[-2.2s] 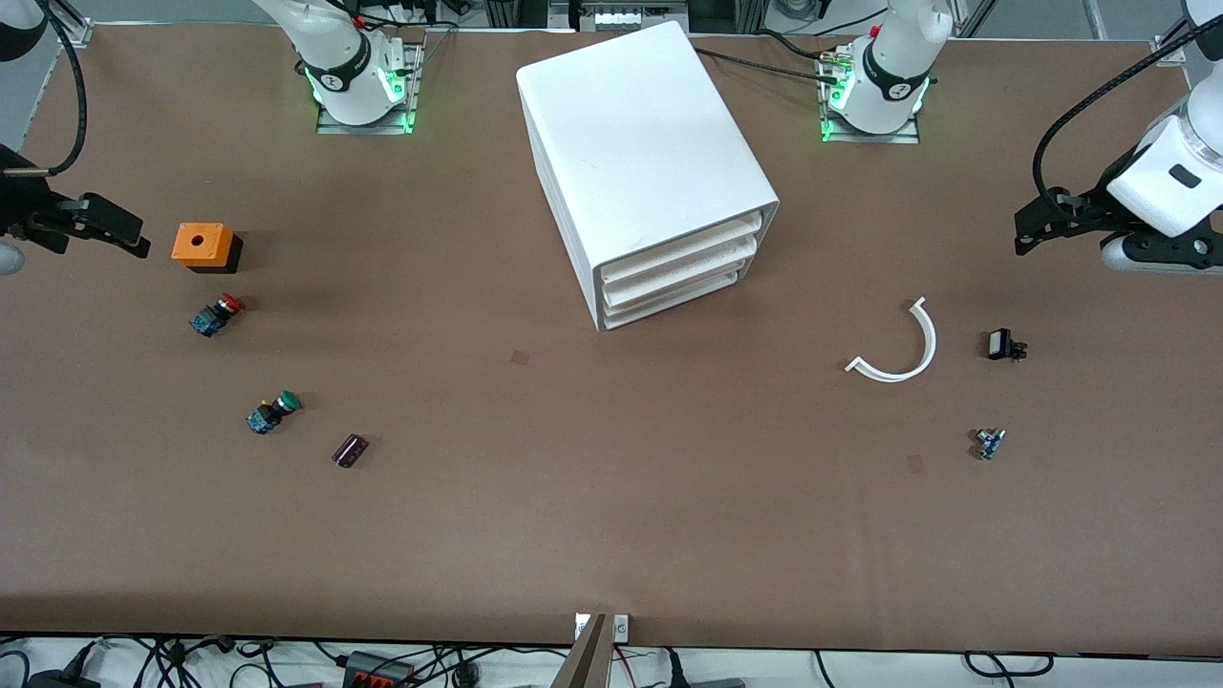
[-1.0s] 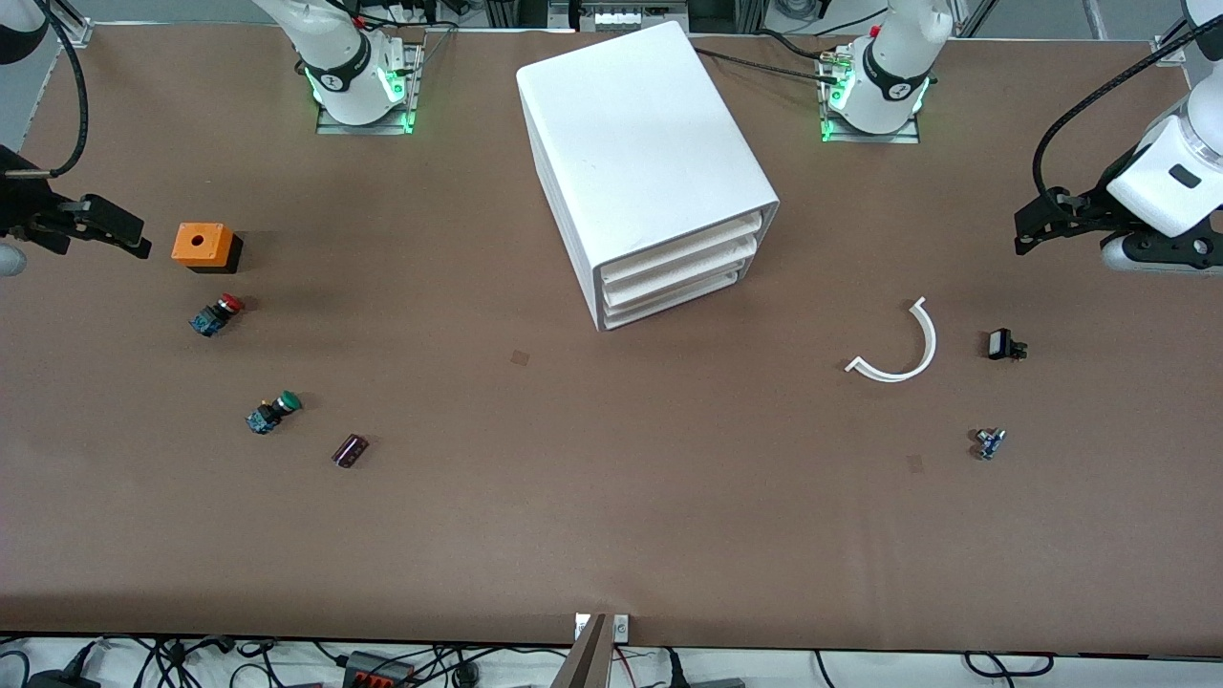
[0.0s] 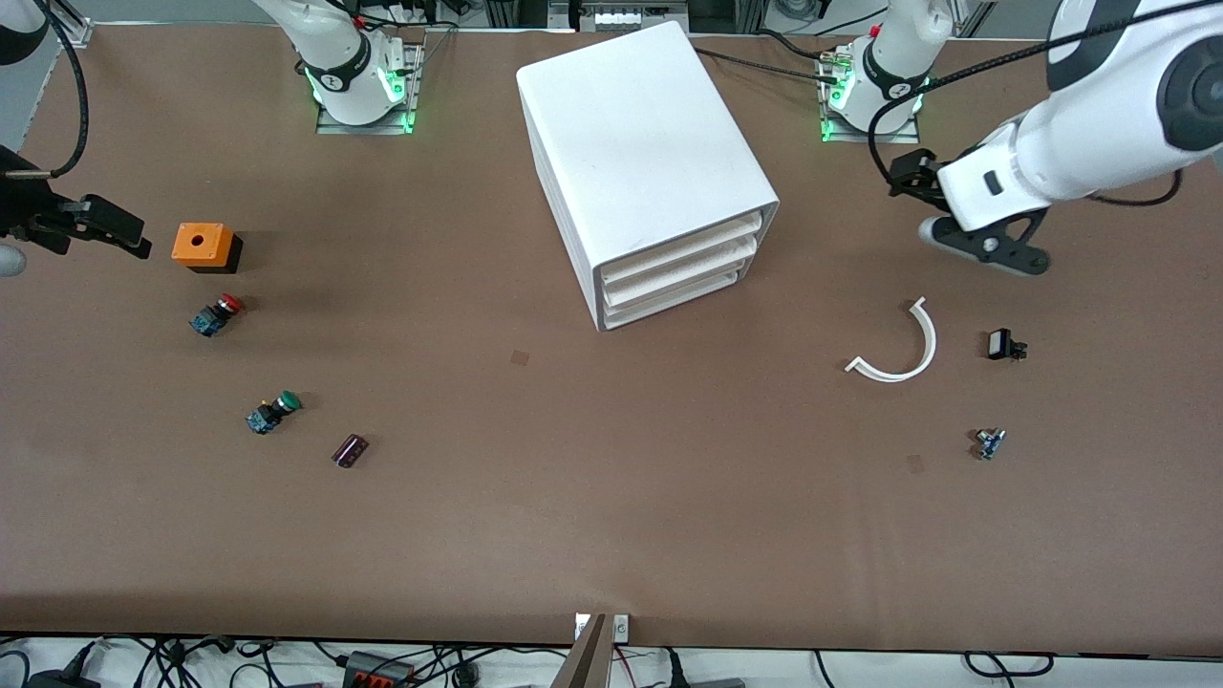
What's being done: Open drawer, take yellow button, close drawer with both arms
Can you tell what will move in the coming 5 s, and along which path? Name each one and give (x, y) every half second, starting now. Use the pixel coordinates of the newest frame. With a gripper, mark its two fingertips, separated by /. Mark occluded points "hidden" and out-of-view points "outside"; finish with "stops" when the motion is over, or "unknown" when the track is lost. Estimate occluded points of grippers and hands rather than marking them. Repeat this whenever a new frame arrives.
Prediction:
white top drawer: (648, 172) (648, 172) (648, 172) (648, 172) (648, 172) (648, 172) (654, 184) (673, 224) (688, 257) stops
yellow push button: hidden hidden hidden hidden hidden hidden hidden (681, 256) (697, 286) stops
robot's left gripper: (895, 190)/(959, 213) (819, 236)/(856, 270) (764, 259)/(782, 290) (741, 243)/(747, 270) (719, 231)/(722, 249) (711, 231)/(711, 235) (715, 240)/(715, 244) (742, 283)/(743, 287) (757, 311)/(758, 314) (776, 323)/(780, 339) (825, 320)/(850, 348)
robot's right gripper: (69, 247)/(144, 252) (100, 264)/(173, 265) (195, 303)/(267, 293) (289, 318)/(359, 298) (350, 326)/(418, 308) (410, 322)/(475, 304) (478, 318)/(544, 305) (554, 320)/(617, 301) (611, 306)/(673, 282) (651, 297)/(709, 270) (665, 315)/(722, 290)

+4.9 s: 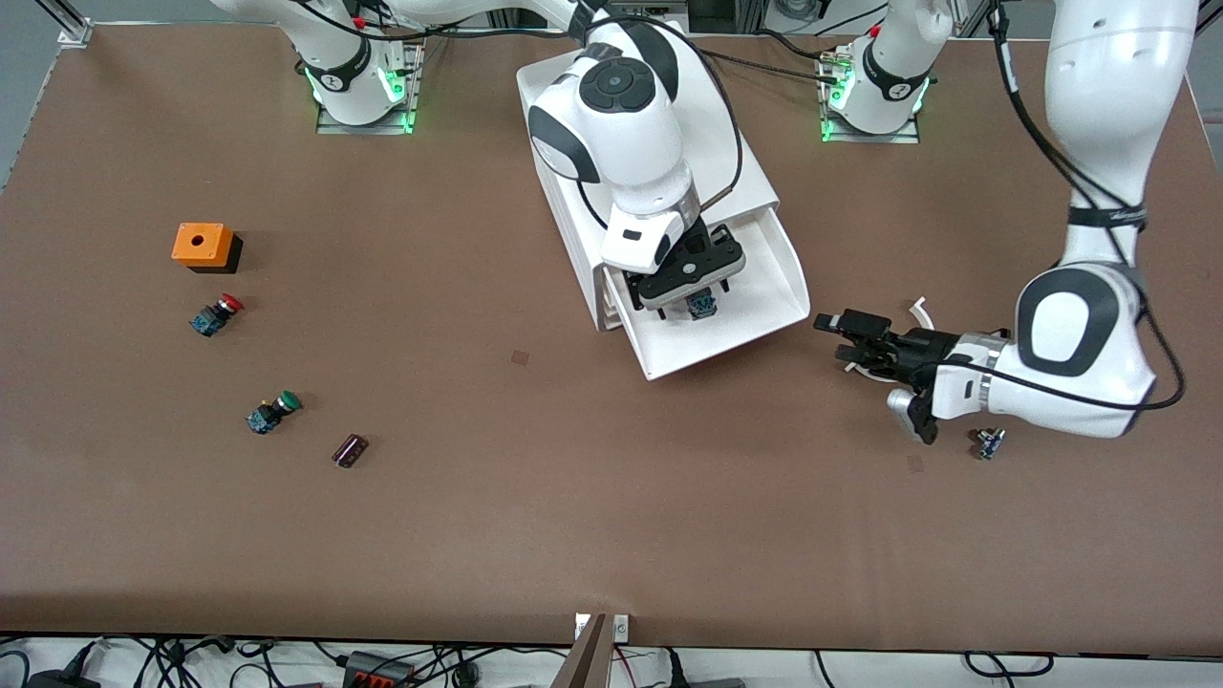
yellow push button: (697, 292) (697, 292) (697, 292) (698, 293) (694, 296) (658, 306) (599, 320) (442, 350) (370, 375) (372, 382) (405, 377)
robot's left gripper: (815, 322)/(834, 350) (840, 318)/(873, 344) (850, 311)/(887, 334) (849, 308)/(888, 330) (848, 307)/(888, 329) (855, 306)/(899, 330) (855, 308)/(902, 330) (835, 330)/(890, 346) (831, 380)/(893, 383) (763, 400)/(821, 387) (720, 381)/(775, 364)
robot's right gripper: (663, 315)/(721, 290) (667, 317)/(724, 293) (675, 317)/(723, 296) (688, 316)/(714, 304) (690, 317)/(715, 306) (697, 319)/(723, 307) (581, 343)/(612, 337) (414, 383)/(444, 383) (335, 401)/(361, 400) (358, 402)/(381, 401) (388, 392)/(410, 390)

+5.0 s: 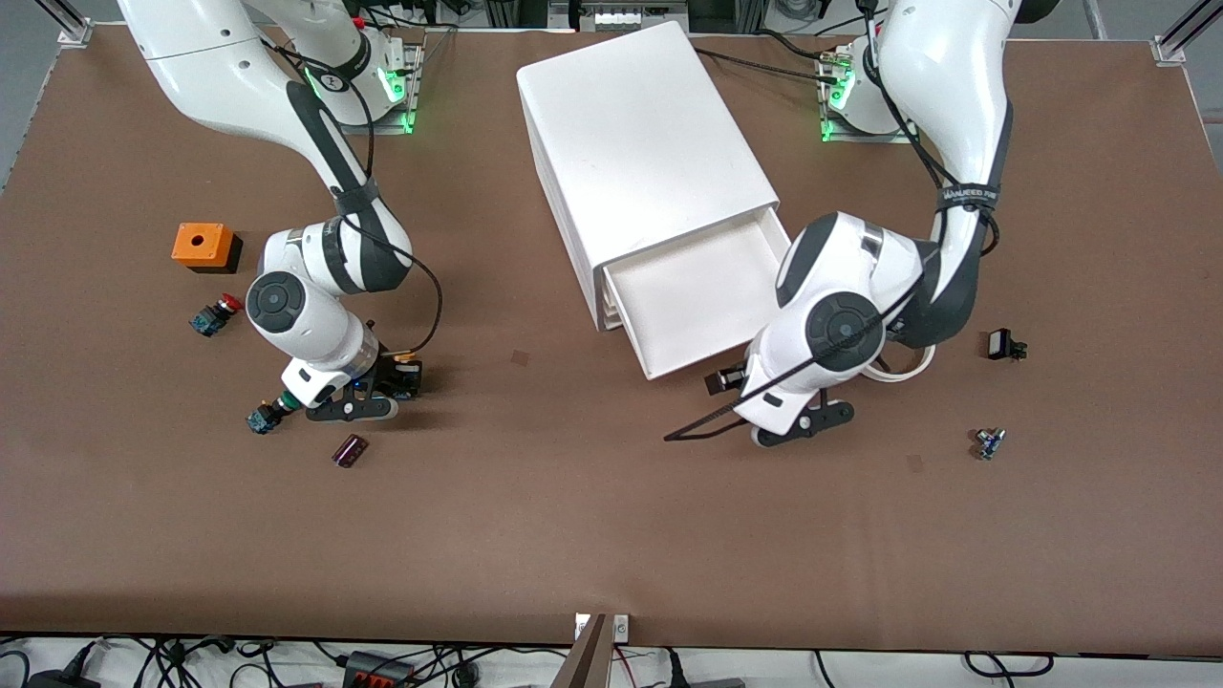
white top drawer: (690, 264) (678, 240) (663, 208) (655, 189) (649, 175) stops
robot's left gripper: (721, 382)/(776, 365) (708, 335)/(763, 318) (690, 311)/(743, 293) (673, 293)/(726, 274) (657, 276)/(710, 258) (657, 274)/(710, 256) (703, 307)/(761, 293) (846, 322)/(916, 321) (1014, 273)/(1093, 279) (1013, 245)/(1092, 253) (1012, 245)/(1091, 253)
robot's right gripper: (388, 392)/(410, 390) (365, 394)/(412, 391) (326, 379)/(382, 377) (255, 369)/(317, 370) (146, 344)/(214, 352) (39, 309)/(110, 320) (36, 290)/(108, 300) (40, 270)/(114, 280) (60, 253)/(131, 261) (54, 241)/(127, 247) (56, 240)/(128, 246)

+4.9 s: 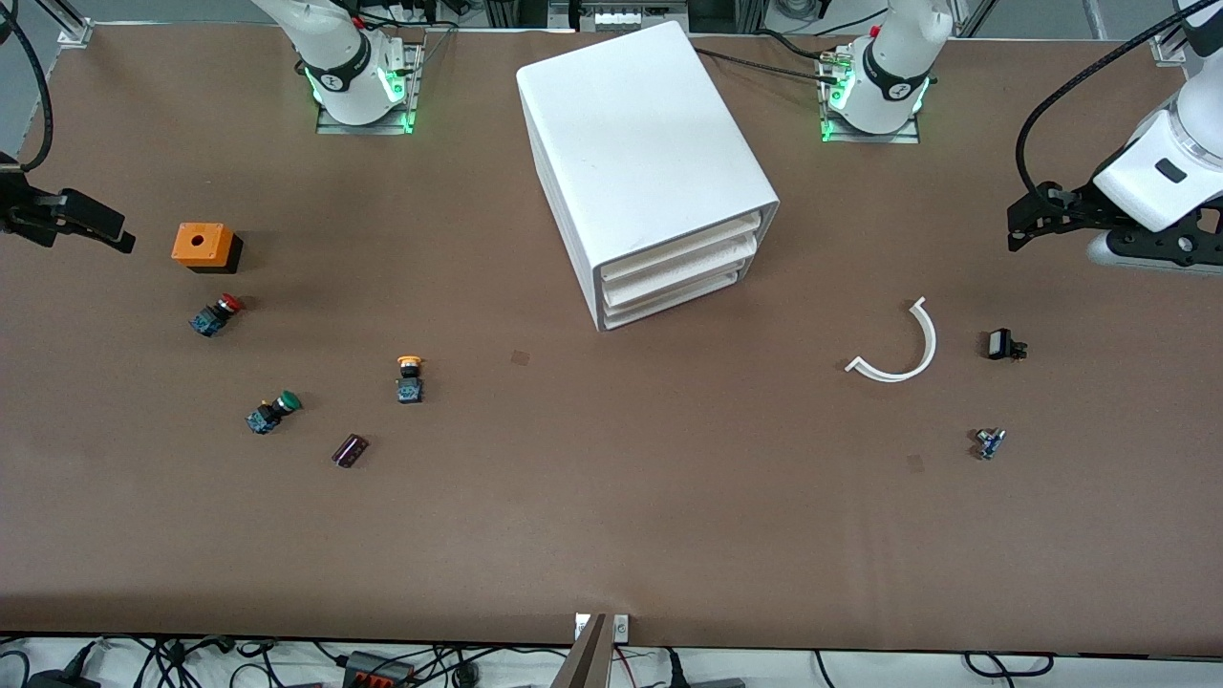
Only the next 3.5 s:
robot's right gripper: (56, 240)/(128, 246) (56, 241)/(128, 247) (72, 243)/(145, 247) (80, 243)/(152, 247) (87, 233)/(158, 236) (85, 226)/(156, 229) (80, 226)/(152, 229) (75, 225)/(149, 228)

